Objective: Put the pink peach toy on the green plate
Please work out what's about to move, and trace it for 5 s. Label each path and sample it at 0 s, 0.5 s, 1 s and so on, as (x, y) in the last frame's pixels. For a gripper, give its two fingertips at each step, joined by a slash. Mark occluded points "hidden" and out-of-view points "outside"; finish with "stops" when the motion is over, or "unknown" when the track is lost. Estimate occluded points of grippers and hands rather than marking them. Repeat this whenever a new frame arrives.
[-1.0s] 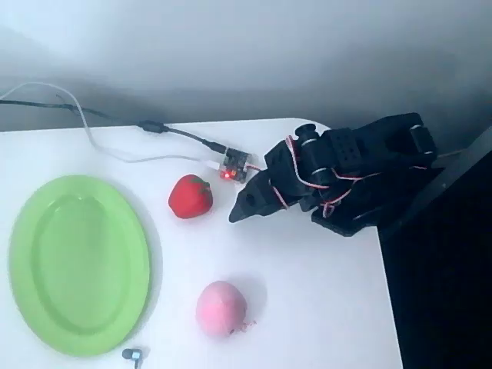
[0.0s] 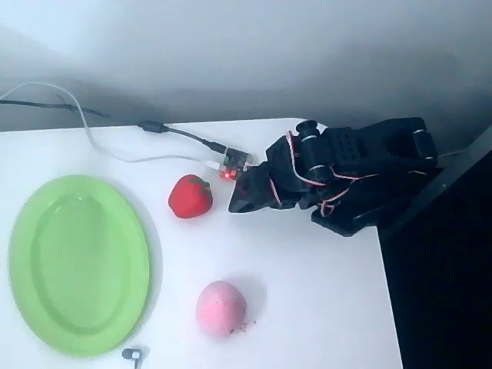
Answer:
pink peach plush toy: (221, 309) (221, 309) (221, 309) (221, 309) (219, 309) (218, 309) (219, 309) (216, 311) (208, 315) (137, 267) (91, 252)
gripper: (221, 209)/(221, 209) (211, 220)/(211, 220) (202, 266)/(212, 262) (203, 286)/(225, 265) (199, 322)/(225, 290) (168, 336)/(197, 305) (164, 346)/(193, 315) (168, 349)/(187, 327) (165, 342)/(169, 337) (87, 252)/(93, 250) (35, 248)/(42, 247)

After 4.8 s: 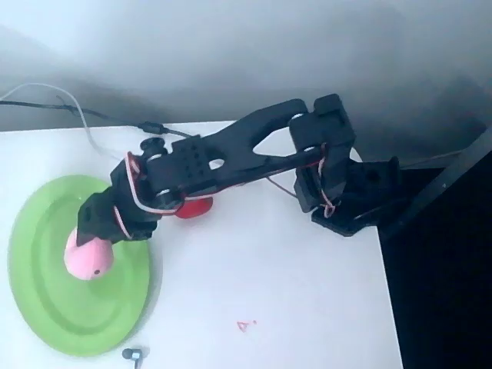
pink peach plush toy: (88, 252) (94, 253) (105, 261) stops
gripper: (38, 244)/(45, 243) (41, 246)/(49, 245) (44, 259)/(75, 252) (43, 261)/(91, 250) (34, 259)/(90, 248) (46, 237)/(102, 230) (153, 197)/(185, 197) (221, 202)/(221, 202) (225, 202)/(225, 202) (226, 209)/(226, 209) (226, 217)/(238, 215)

